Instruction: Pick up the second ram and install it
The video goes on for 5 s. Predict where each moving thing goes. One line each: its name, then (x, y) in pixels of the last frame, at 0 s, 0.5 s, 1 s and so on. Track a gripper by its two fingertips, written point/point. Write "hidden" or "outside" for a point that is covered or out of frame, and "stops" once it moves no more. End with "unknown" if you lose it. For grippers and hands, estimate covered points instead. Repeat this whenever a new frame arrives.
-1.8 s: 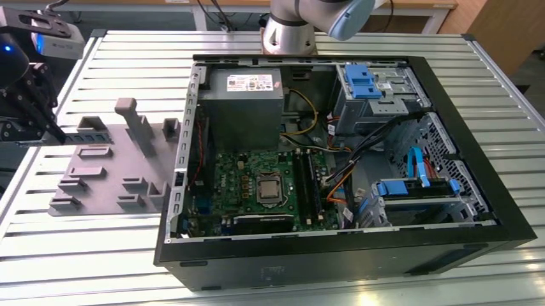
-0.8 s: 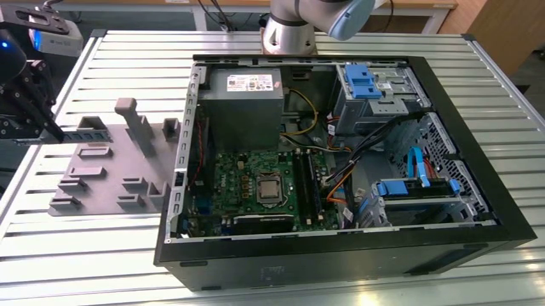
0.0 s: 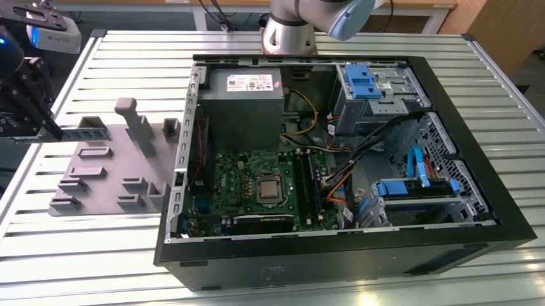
RAM stick: (60, 135) (59, 134) (58, 133) (57, 132) (56, 131) (55, 130) (54, 128) (52, 127) (51, 126) stops
gripper: (54, 138)/(53, 141) (53, 137)/(52, 140) (52, 136)/(51, 139) (51, 135)/(50, 138) (50, 134)/(49, 136) (49, 132)/(48, 135) (48, 131)/(46, 134) (47, 130)/(45, 132) (45, 129)/(44, 131) stops

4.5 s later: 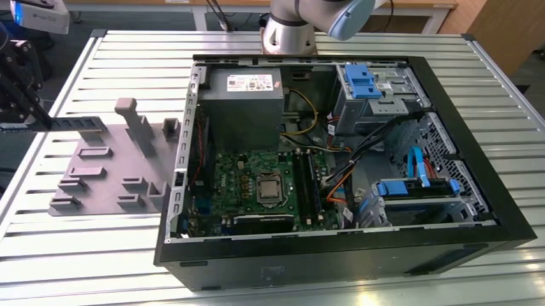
RAM stick: (50, 124) (49, 123) (48, 122) (46, 121) (45, 120) (43, 118) (42, 116) (41, 115) (39, 114) stops
gripper: (44, 128)/(43, 130) (43, 126)/(42, 129) (42, 125)/(41, 128) (41, 124)/(40, 126) (39, 122)/(38, 125) (38, 121)/(37, 124) (37, 120)/(36, 122) (36, 119)/(35, 121) (35, 118)/(33, 120) stops

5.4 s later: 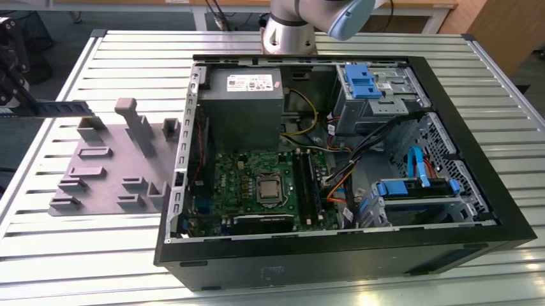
RAM stick: (35, 110) (33, 108) (31, 105) (29, 104) (27, 101) (25, 99) (24, 98) (24, 97) (26, 97) stops
gripper: (31, 113)/(29, 116) (29, 111)/(27, 114) (27, 109)/(26, 112) (25, 107)/(24, 110) (23, 105)/(21, 108) (21, 103)/(19, 105) (19, 101)/(18, 104) (19, 101)/(17, 103) (21, 101)/(19, 103) (24, 101)/(22, 103) (26, 101)/(24, 103)

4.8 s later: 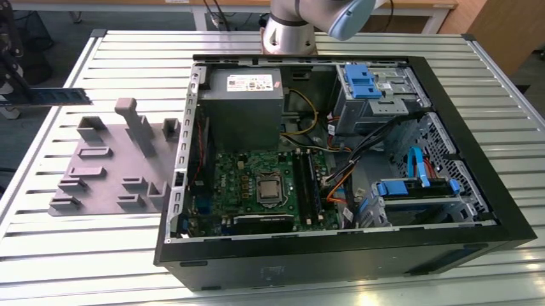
RAM stick: (29, 97) (31, 97) (32, 97) (34, 97) (36, 97) (37, 97) (38, 97) (40, 97) (42, 97) (44, 97) (47, 97)
gripper: (25, 101)/(23, 103) (27, 101)/(25, 103) (28, 101)/(27, 103) (30, 101)/(29, 103) (31, 101)/(30, 103) (33, 101)/(31, 103) (34, 101)/(33, 103) (35, 101)/(34, 103) (37, 101)/(36, 103) (40, 100)/(39, 103) (42, 100)/(41, 103)

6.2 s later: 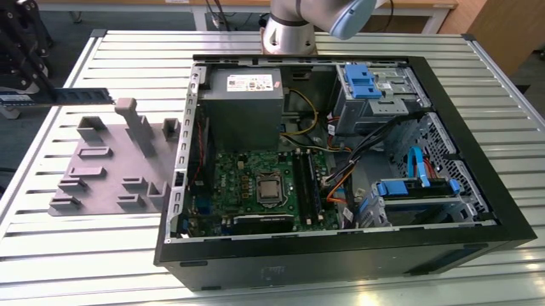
RAM stick: (52, 97) (54, 97) (56, 97) (58, 97) (60, 97) (62, 97) (64, 97) (66, 97) (67, 97) (70, 97) (72, 97)
gripper: (48, 100)/(47, 103) (51, 100)/(49, 103) (53, 100)/(52, 103) (55, 100)/(54, 103) (57, 100)/(56, 103) (59, 100)/(58, 103) (61, 100)/(60, 103) (63, 100)/(62, 103) stops

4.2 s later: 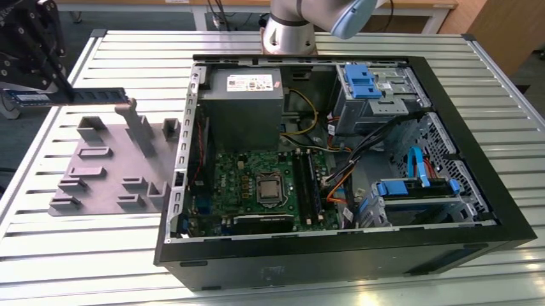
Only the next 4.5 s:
RAM stick: (68, 97) (71, 97) (73, 97) (75, 97) (78, 97) (80, 97) (82, 97) (83, 97) stops
gripper: (65, 100)/(64, 103) (66, 100)/(65, 103) (68, 100)/(67, 102) (71, 100)/(70, 102) (75, 100)/(74, 102) (78, 100)/(77, 102) (80, 100)/(79, 102) (81, 100)/(80, 102) stops

